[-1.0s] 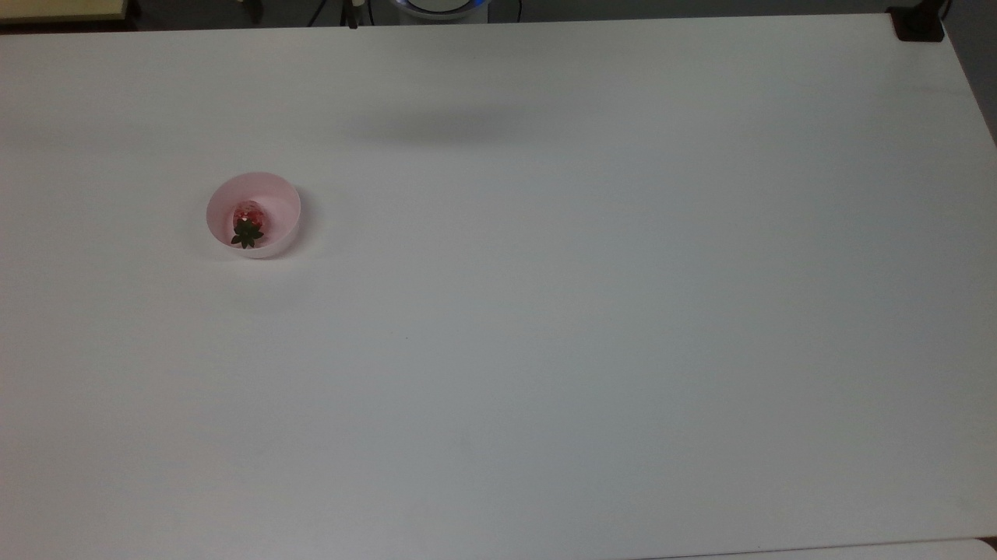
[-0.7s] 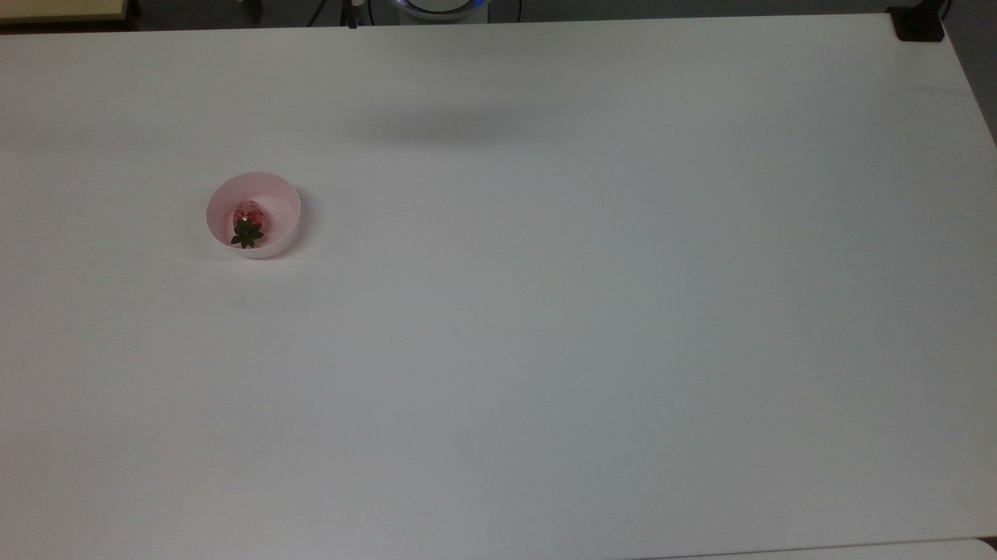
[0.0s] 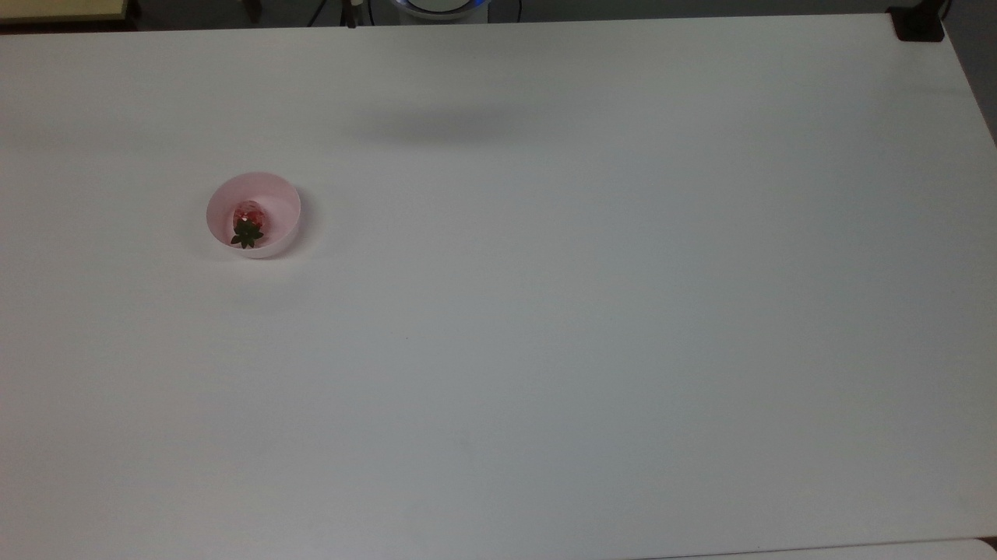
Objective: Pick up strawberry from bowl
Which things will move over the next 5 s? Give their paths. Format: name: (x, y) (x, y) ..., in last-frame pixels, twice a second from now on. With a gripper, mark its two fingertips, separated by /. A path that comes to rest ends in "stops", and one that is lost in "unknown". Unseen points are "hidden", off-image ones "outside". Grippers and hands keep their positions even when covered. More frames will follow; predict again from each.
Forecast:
red toy strawberry: (249, 224) (249, 224) (249, 224) (249, 224) (249, 224) (245, 223) (241, 221) (215, 230) (166, 248) (142, 261) (149, 269)
gripper: (258, 20)/(345, 25) (222, 28)/(310, 22) (217, 133)/(291, 133) (242, 209)/(284, 222) (242, 228)/(282, 243) (248, 230)/(286, 244) (256, 234)/(281, 242) (204, 230)/(232, 238) (145, 253)/(176, 257) (121, 262)/(173, 268) (99, 185)/(173, 202)

